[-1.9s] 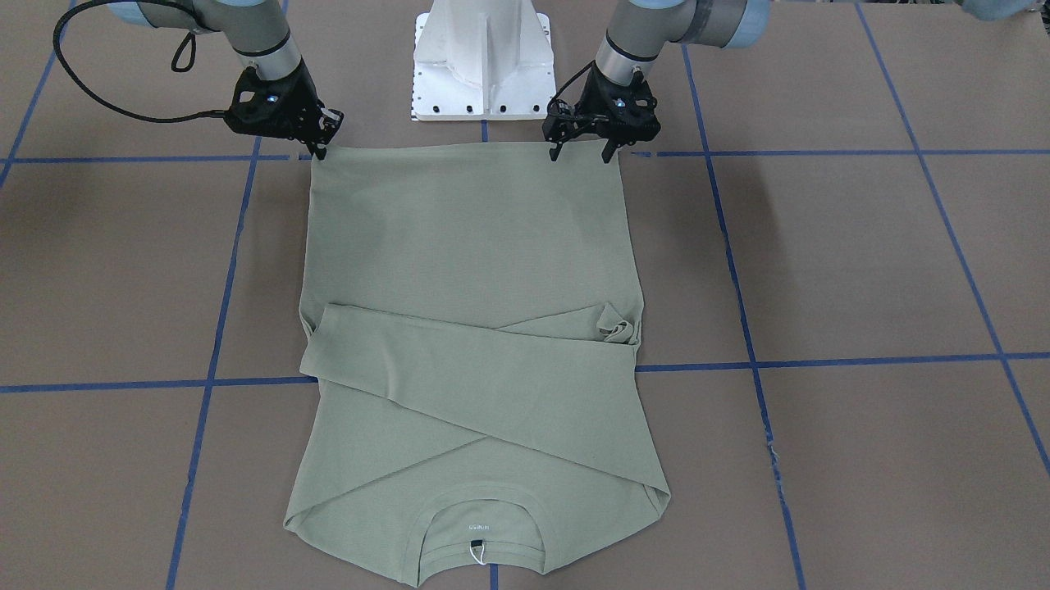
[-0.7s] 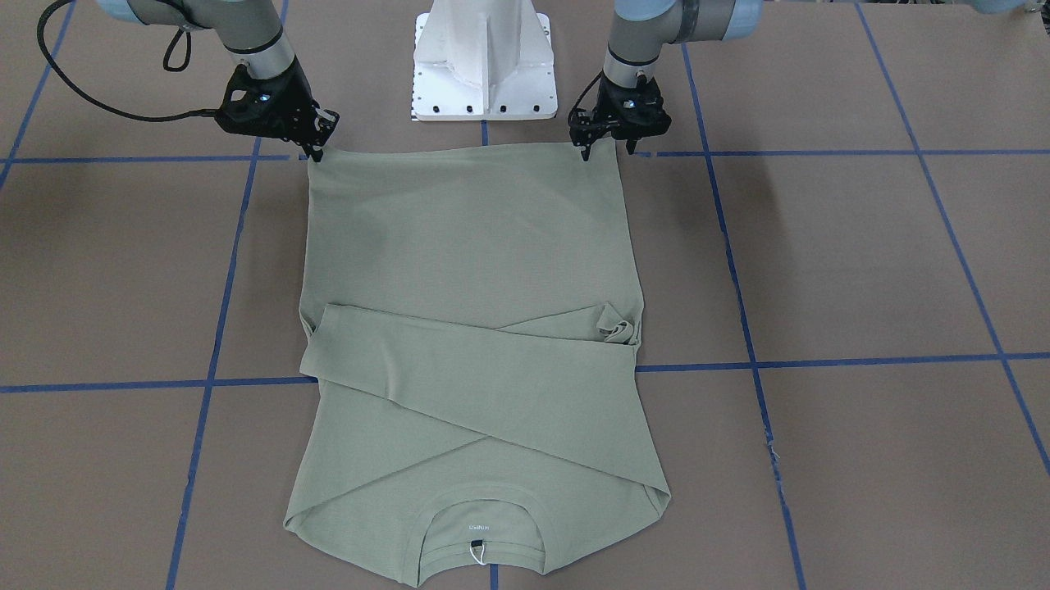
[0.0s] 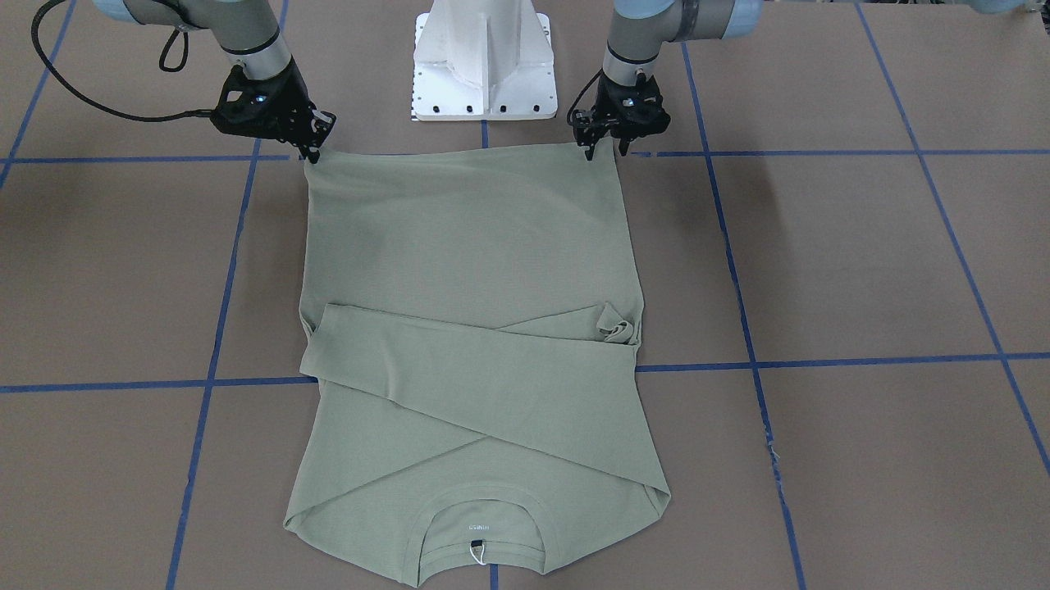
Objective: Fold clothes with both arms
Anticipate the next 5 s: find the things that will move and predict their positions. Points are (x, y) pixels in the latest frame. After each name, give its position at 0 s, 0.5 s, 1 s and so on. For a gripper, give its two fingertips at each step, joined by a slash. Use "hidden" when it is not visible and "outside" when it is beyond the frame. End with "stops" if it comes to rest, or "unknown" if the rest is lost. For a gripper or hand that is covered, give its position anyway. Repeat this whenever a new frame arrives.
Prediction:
sage green long-sleeved shirt: (472, 352) (472, 352) (472, 352) (471, 342) (467, 309) (463, 248) (464, 233) (469, 266) (474, 299) (474, 310) (471, 314)
robot's left gripper: (619, 153)/(588, 157) (614, 151)/(589, 154) (600, 152)/(597, 152) (598, 127)/(597, 127) (594, 84)/(593, 84) (584, 4)/(583, 4) (594, 17)/(593, 16) (619, 95)/(618, 95) (639, 173)/(638, 173) (660, 271)/(659, 272) (665, 334)/(664, 335)
robot's right gripper: (314, 161)/(313, 161) (311, 162)/(310, 161) (311, 162)/(310, 161) (306, 152)/(304, 152) (297, 106)/(295, 106) (292, 38)/(290, 38) (291, 58)/(289, 58) (297, 144)/(295, 144) (284, 250)/(283, 249) (284, 333)/(282, 332) (285, 372)/(283, 371)

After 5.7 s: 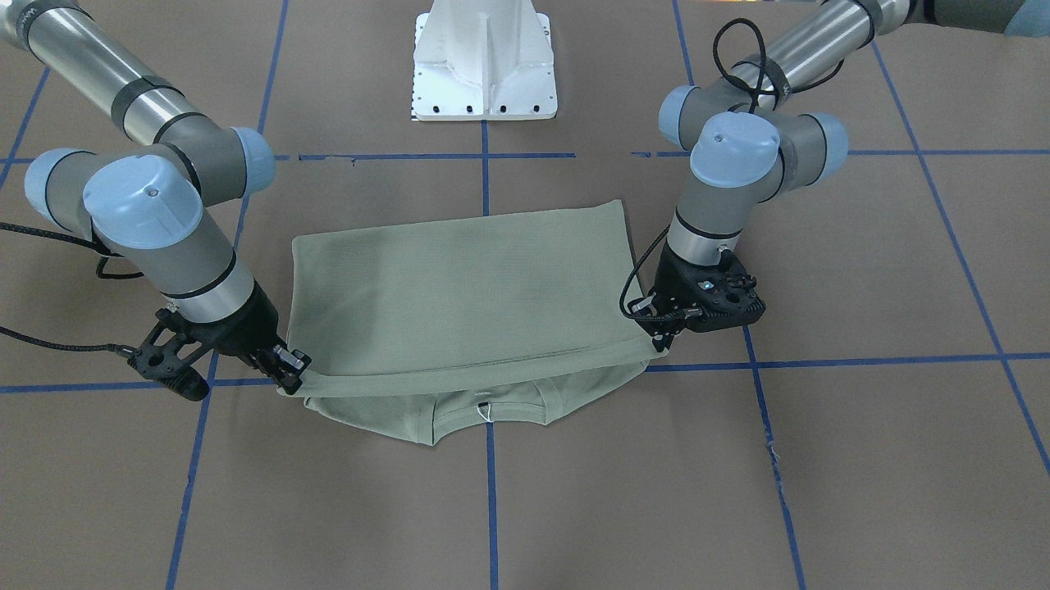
robot's left gripper: (660, 346)/(658, 346) (678, 365)/(677, 365) (677, 369)/(675, 369) (676, 369)/(675, 370) (680, 369)/(668, 372) (692, 361)/(648, 370) (684, 350)/(634, 358) stops
robot's right gripper: (292, 387)/(290, 386) (300, 389)/(298, 389) (289, 400)/(288, 400) (289, 408)/(288, 408) (296, 406)/(292, 404) (317, 403)/(278, 387) (320, 309)/(269, 298) (328, 265)/(279, 256) (331, 262)/(285, 254) (324, 261)/(298, 257) (300, 248)/(299, 248)

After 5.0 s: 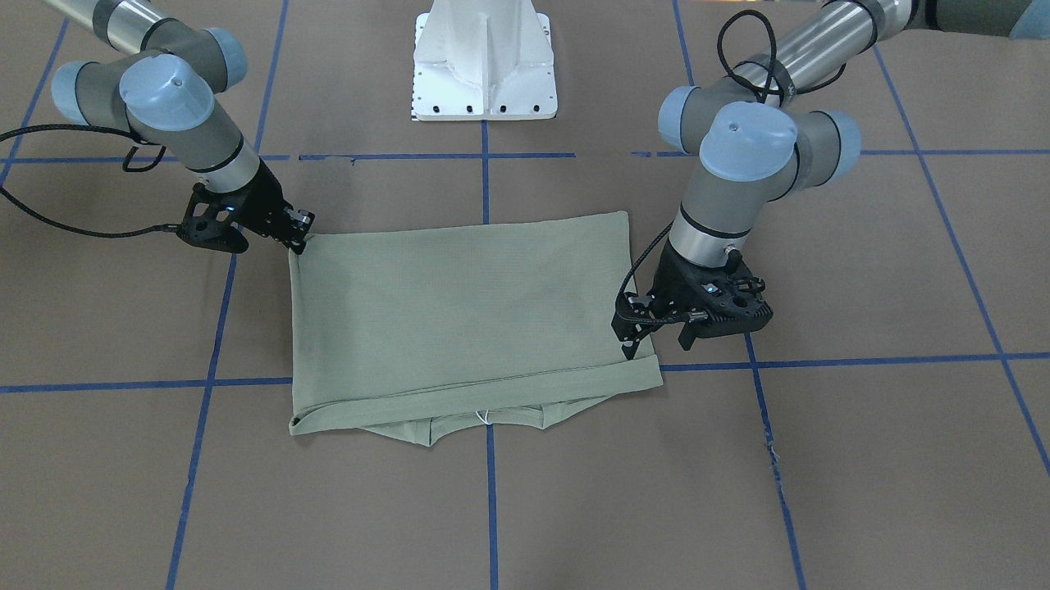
sage green long-sleeved shirt: (469, 323) (429, 291) (394, 252) (377, 233) (377, 234) (377, 234) (377, 234) (377, 234) (377, 234) (389, 240) (425, 251)
robot's left gripper: (680, 346)/(628, 354) (680, 346)/(629, 354) (680, 344)/(628, 351) (677, 340)/(624, 346) (629, 296)/(573, 297) (578, 228)/(528, 230) (575, 211)/(528, 215) (576, 212)/(534, 217) (554, 215)/(550, 216) (572, 233)/(571, 233) (617, 287)/(616, 287)
robot's right gripper: (303, 251)/(301, 251) (289, 190)/(287, 190) (287, 112)/(286, 112) (304, 85)/(289, 86) (311, 131)/(265, 134) (289, 176)/(240, 176) stops

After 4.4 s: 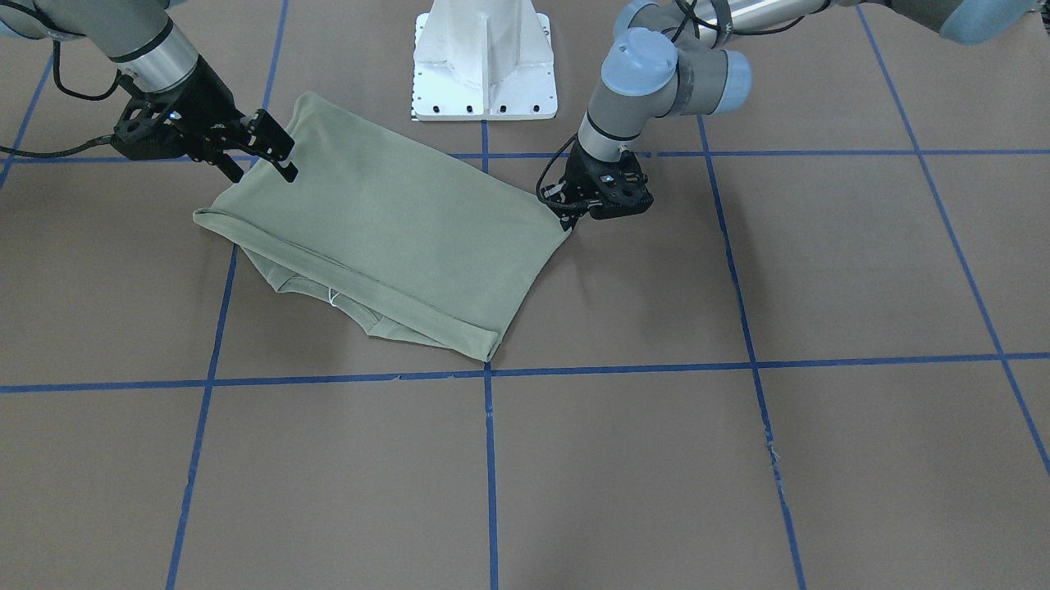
sage green long-sleeved shirt: (382, 238) (419, 248) (441, 274) (462, 301) (479, 327) (479, 345) (488, 363) stops
robot's left gripper: (563, 224)/(562, 224) (609, 276)/(608, 276) (645, 345)/(644, 345) (628, 405)/(627, 405) (594, 459)/(592, 459) (570, 495)/(569, 495) (587, 514)/(586, 514) (653, 522)/(602, 526) (693, 462)/(628, 457) (705, 369)/(640, 358) (704, 335)/(640, 324)
robot's right gripper: (293, 179)/(243, 180) (293, 179)/(244, 180) (301, 177)/(252, 180) (303, 178)/(254, 181) (307, 177)/(257, 180) (307, 177)/(257, 181) (308, 182)/(258, 185) (320, 199)/(268, 200) (354, 211)/(294, 207) (394, 239)/(333, 237) (427, 227)/(370, 225)

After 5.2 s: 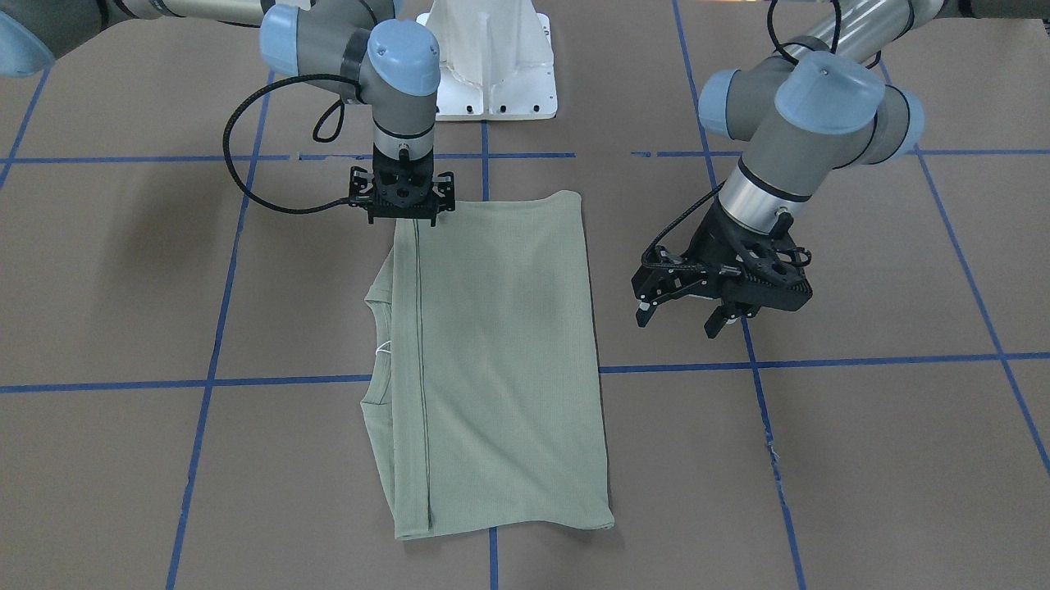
robot's left gripper: (704, 333)/(641, 322) (697, 332)/(636, 321) (690, 329)/(629, 318) (689, 329)/(628, 317) (685, 327)/(624, 316) stops
robot's right gripper: (429, 222)/(374, 220) (421, 221)/(367, 218) (417, 219)/(364, 216) (409, 223)/(355, 220) (384, 231)/(329, 227) (353, 236)/(293, 232) (395, 270)/(334, 271) (416, 288)/(357, 290) (404, 286)/(347, 287) (387, 292)/(329, 294) (348, 299)/(288, 300)

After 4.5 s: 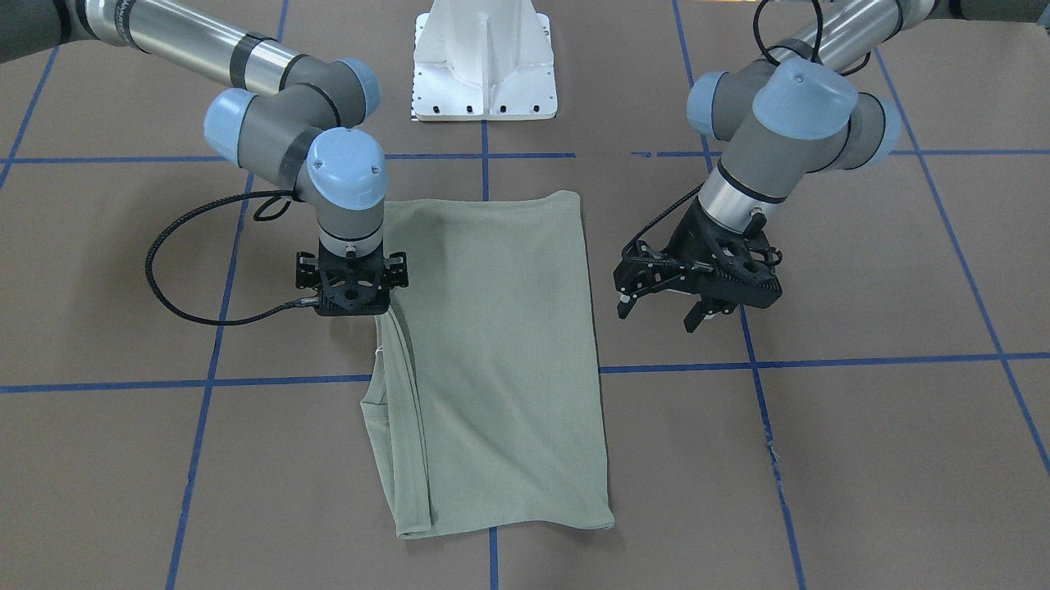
robot's left gripper: (683, 328)/(622, 315) (680, 327)/(619, 313) (680, 327)/(618, 312) (689, 333)/(626, 317) (690, 334)/(627, 317) (690, 334)/(627, 317) (690, 334)/(627, 318) (688, 333)/(625, 317) (687, 333)/(624, 317) (689, 335)/(626, 318) (705, 341)/(641, 325)
robot's right gripper: (384, 293)/(325, 295) (348, 299)/(287, 300) (378, 320)/(313, 325) (402, 386)/(338, 395) (411, 396)/(347, 404) (406, 394)/(344, 401) (400, 394)/(338, 401) (390, 401)/(327, 408) (367, 407)/(302, 415) (364, 420)/(297, 429) (405, 460)/(338, 472)

